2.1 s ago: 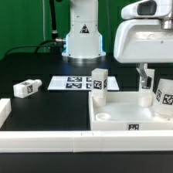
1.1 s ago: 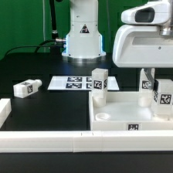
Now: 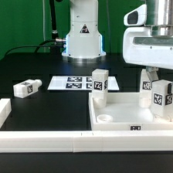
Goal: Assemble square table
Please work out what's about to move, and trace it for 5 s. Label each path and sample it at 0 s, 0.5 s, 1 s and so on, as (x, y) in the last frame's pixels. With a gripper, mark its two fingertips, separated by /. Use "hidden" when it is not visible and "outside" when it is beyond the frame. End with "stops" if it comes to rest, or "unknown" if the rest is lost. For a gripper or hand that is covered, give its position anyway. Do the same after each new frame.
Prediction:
white table leg with markers: (162, 99) (162, 100) (163, 100) (163, 100) (163, 101) (164, 101) (161, 102) (163, 103) (164, 104) stops
gripper: (159, 89)/(170, 92) (156, 88)/outside (146, 88)/outside (146, 89)/outside (150, 89)/outside (158, 90)/(171, 90) (156, 90)/(171, 92) (162, 91)/(171, 94) (157, 89)/outside (153, 89)/outside (151, 90)/outside

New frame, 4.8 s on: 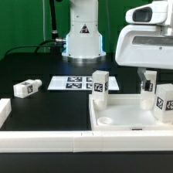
gripper: (151, 90)/outside (153, 90)/outside (159, 90)/outside (159, 89)/outside (159, 89)/outside (165, 88)/outside (161, 86)/outside (158, 87)/outside (152, 91)/outside (151, 93)/outside (161, 93)/outside

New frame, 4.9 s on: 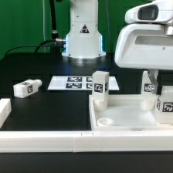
white table leg with markers: (165, 106) (162, 106) (164, 107) (166, 108) stops
gripper: (161, 93)/outside (154, 94)/(171, 96) (158, 94)/(170, 97) (160, 93)/(170, 97) (156, 92)/outside (150, 92)/outside (150, 95)/outside (155, 95)/outside (162, 95)/outside (162, 95)/outside (166, 95)/outside

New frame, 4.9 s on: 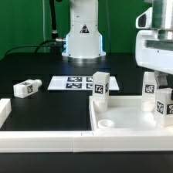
gripper: (166, 95)/outside (163, 93)/outside (154, 94)/outside (153, 95)/outside (155, 96)/outside (161, 96)/outside (160, 95)/outside (164, 95)/outside (159, 92)/outside (153, 93)/outside (153, 95)/outside

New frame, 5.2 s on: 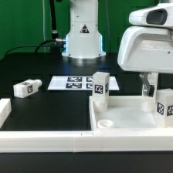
white table leg with markers: (166, 109) (165, 109) (164, 108) (158, 108) (151, 108) stops
white square tabletop: (132, 119) (131, 119) (130, 117) (126, 116) (122, 114) stops
gripper: (153, 95)/outside (161, 96)/outside (159, 95)/outside (143, 92)/(158, 97) (109, 60)/(140, 66) (92, 59)/(124, 65) (45, 54)/(75, 60) (27, 55)/(56, 61) outside/(17, 74) outside/(20, 75) outside/(18, 78)

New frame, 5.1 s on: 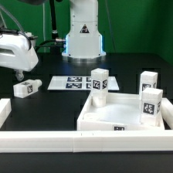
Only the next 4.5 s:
white table leg with markers: (27, 88) (27, 88) (27, 88) (27, 88) (27, 88) (27, 87) (32, 79) (38, 73) (47, 74) (55, 75)
gripper: outside/(17, 78) (3, 74)/(24, 75) (6, 78)/(26, 82) (9, 86)/(30, 90) (16, 87)/(28, 90) (19, 86)/(28, 88) (30, 68)/(40, 70) (29, 74)/(39, 77) (43, 68)/(55, 70) (54, 66)/(66, 67)

